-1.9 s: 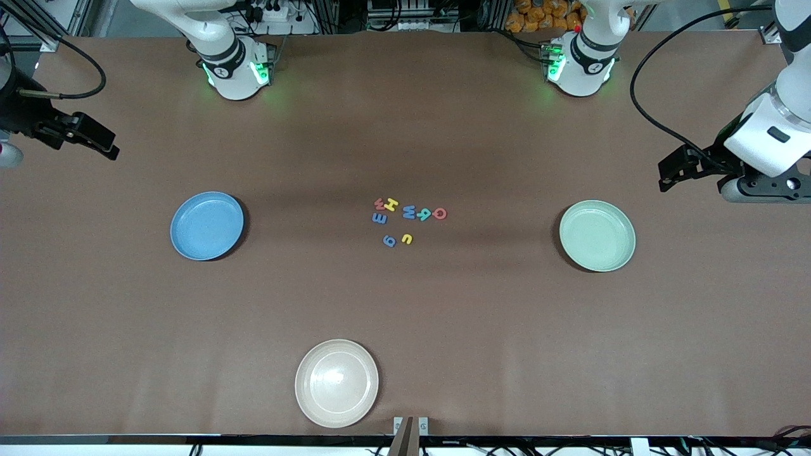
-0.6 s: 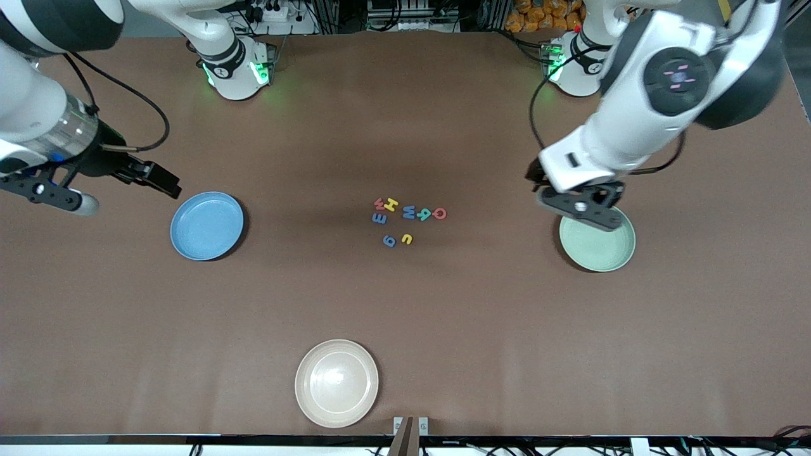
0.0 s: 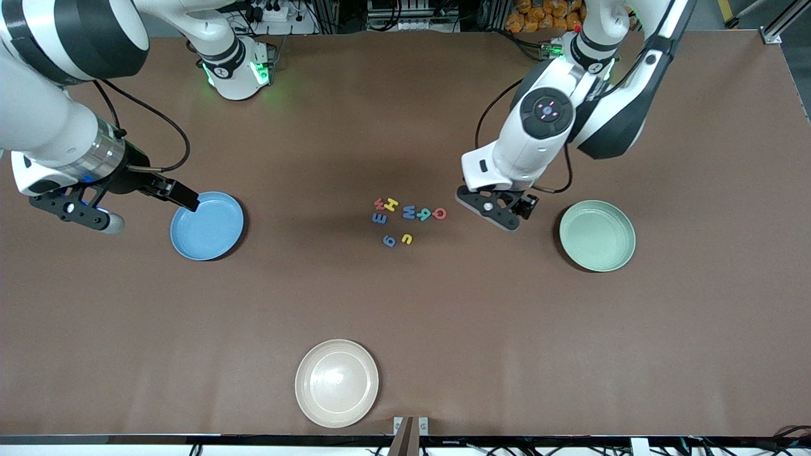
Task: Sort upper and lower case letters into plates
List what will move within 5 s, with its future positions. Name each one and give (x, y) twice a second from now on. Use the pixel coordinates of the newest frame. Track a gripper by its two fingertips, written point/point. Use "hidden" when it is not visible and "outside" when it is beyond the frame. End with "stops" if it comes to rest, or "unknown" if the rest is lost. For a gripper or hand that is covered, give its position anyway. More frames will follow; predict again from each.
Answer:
robot's left gripper: (473, 193)/(508, 214) (442, 200)/(471, 222) (432, 200)/(456, 220) (428, 201)/(451, 220) (429, 203)/(450, 221) (430, 203)/(450, 221) (431, 203)/(451, 220) (432, 203)/(450, 219) (431, 204)/(449, 219) (437, 212)/(446, 220) (459, 229)/(470, 237)
robot's right gripper: (153, 191)/(195, 206) (176, 194)/(215, 212) (186, 194)/(224, 213) (191, 193)/(228, 213) (189, 193)/(227, 213) (189, 193)/(226, 214) (188, 193)/(226, 214) (194, 194)/(230, 214) (208, 195)/(244, 216) (209, 195)/(245, 216) (226, 195)/(260, 218)

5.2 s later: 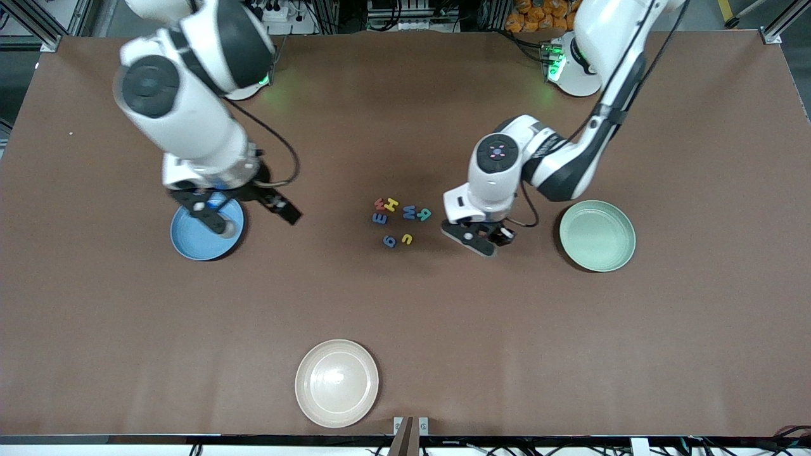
robot's left gripper: (479, 237)/(491, 244) (531, 248)/(545, 253) (578, 254)/(593, 259) (595, 243)/(609, 247) (596, 239)/(609, 242) (595, 240)/(610, 243) (589, 242)/(618, 248) (586, 249)/(622, 258) (588, 255)/(626, 262) (583, 257)/(623, 265) (580, 257)/(621, 266)
robot's right gripper: (265, 196)/(297, 220) (345, 208)/(377, 227) (377, 221)/(409, 232) (390, 228)/(422, 236) (397, 233)/(428, 242) (402, 234)/(428, 242) (402, 234)/(427, 242) (404, 236)/(424, 243) (412, 239)/(420, 242) (409, 243)/(417, 246) (361, 242)/(370, 247)

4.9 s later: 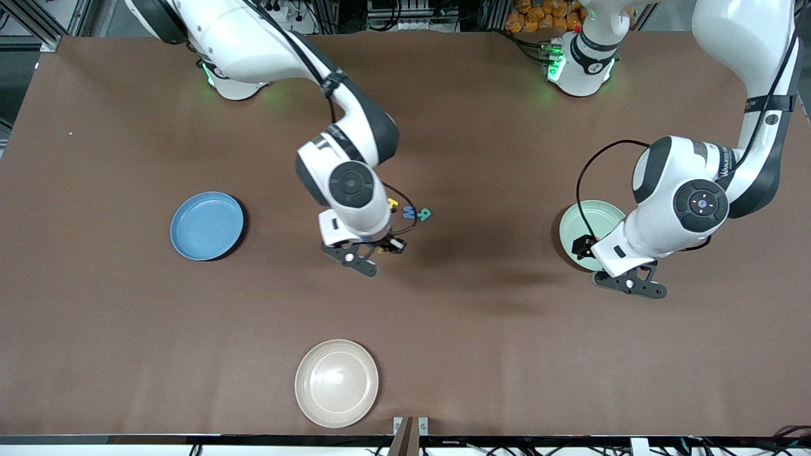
robot's left gripper: (581, 257)/(621, 266) (551, 252)/(591, 265) (515, 243)/(553, 260) (505, 244)/(541, 261) (477, 239)/(509, 259) (443, 220)/(471, 241) (429, 202)/(452, 225) (421, 196)/(441, 219) (421, 199)/(439, 220) (417, 199)/(433, 218) (417, 201)/(431, 219)
robot's right gripper: (375, 242)/(384, 247) (279, 242)/(288, 247) (211, 231)/(220, 235) (205, 223)/(216, 227) (194, 219)/(224, 231) (220, 223)/(250, 237) (238, 227)/(268, 243) (250, 231)/(279, 247) (258, 232)/(286, 249) stops

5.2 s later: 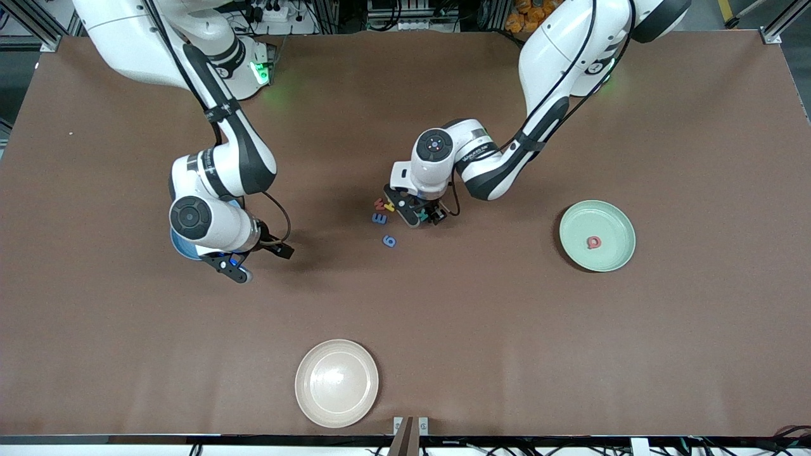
robot's left gripper: (416, 203)/(430, 220) (426, 218)/(432, 225) (476, 239)/(485, 245) (554, 237)/(566, 241) (615, 223)/(626, 226) (603, 218)/(619, 222) (595, 233)/(634, 241) (589, 233)/(633, 239) (555, 227)/(599, 231) (548, 228)/(591, 232) (539, 226)/(582, 232)
robot's right gripper: (258, 232)/(287, 249) (260, 232)/(288, 249) (270, 233)/(298, 250) (335, 219)/(363, 236) (371, 221)/(396, 240) (380, 231)/(405, 249) (382, 231)/(407, 249) (384, 235)/(408, 252) (392, 242)/(402, 250) (385, 242)/(395, 250) (340, 240)/(351, 248)

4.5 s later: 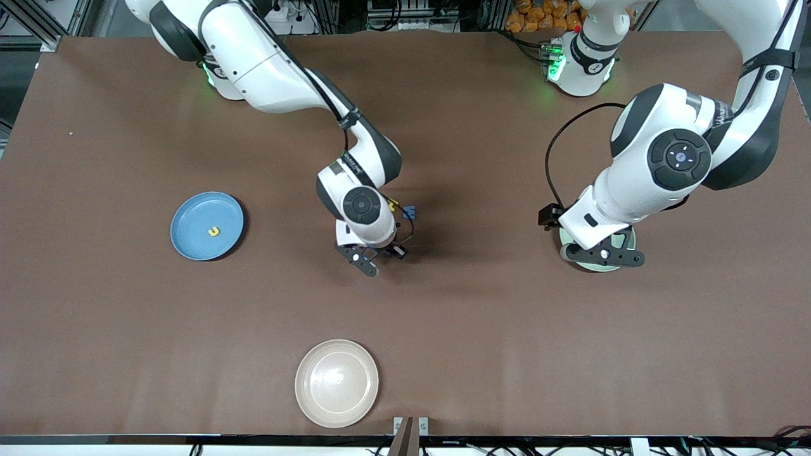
robot's left gripper: (548, 228)/(591, 232) (538, 226)/(581, 232) (497, 214)/(539, 225) (469, 200)/(508, 214) (446, 195)/(482, 212) (430, 186)/(457, 212) (419, 195)/(434, 225) (408, 189)/(414, 220) (407, 195)/(410, 225) stops
robot's right gripper: (384, 242)/(393, 250) (337, 239)/(348, 248) (239, 229)/(252, 235) (210, 221)/(223, 226) (200, 224)/(212, 228) (190, 220)/(218, 229) (192, 220)/(223, 230) (204, 223)/(236, 236) (201, 224)/(232, 237) (189, 224)/(221, 238) (189, 224)/(220, 239)

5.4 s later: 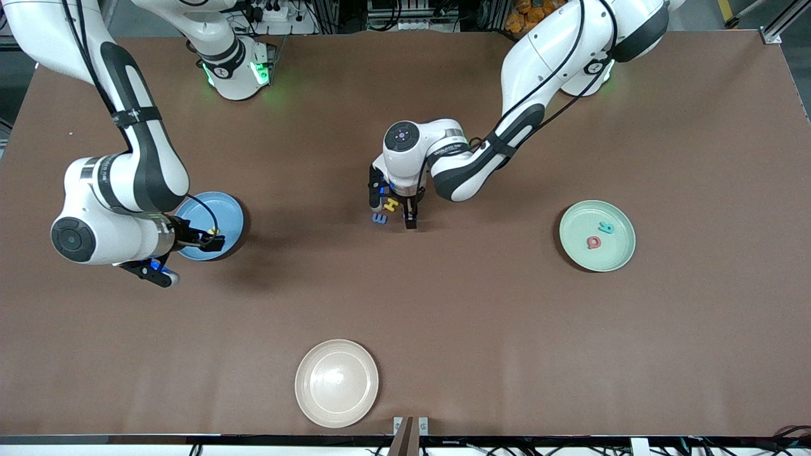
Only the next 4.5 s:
blue letter W: (408, 212) (415, 219) (442, 239) hidden hidden hidden (582, 228) hidden hidden hidden
robot's left gripper: (410, 201)/(411, 224) (410, 209)/(411, 222) (440, 234)/(446, 248) (525, 249)/(539, 261) (585, 239)/(602, 246) (594, 223)/(611, 227) (591, 223)/(606, 226) (582, 224)/(616, 231) (544, 219)/(582, 224) (531, 216)/(570, 223)
robot's right gripper: (189, 224)/(221, 238) (190, 224)/(222, 238) (204, 223)/(237, 236) (261, 216)/(293, 231) (340, 212)/(372, 221) (354, 223)/(385, 228) (364, 217)/(394, 222) (366, 216)/(396, 220) (368, 216)/(396, 221) (377, 218)/(392, 220)

